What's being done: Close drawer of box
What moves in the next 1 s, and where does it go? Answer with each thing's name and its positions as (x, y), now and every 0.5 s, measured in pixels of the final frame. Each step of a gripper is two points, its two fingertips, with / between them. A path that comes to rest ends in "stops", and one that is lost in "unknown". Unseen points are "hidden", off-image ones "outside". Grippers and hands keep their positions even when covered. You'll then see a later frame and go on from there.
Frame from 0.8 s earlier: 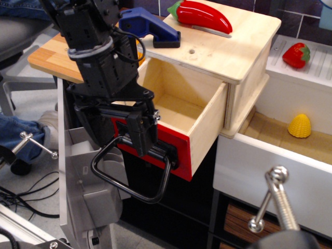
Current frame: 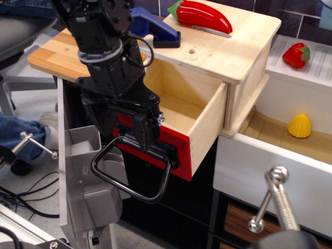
wooden drawer with red front: (167, 120) (167, 120) (179, 101)
black robot gripper: (106, 136)/(145, 151) (107, 139)/(145, 156) (122, 115)/(160, 130)

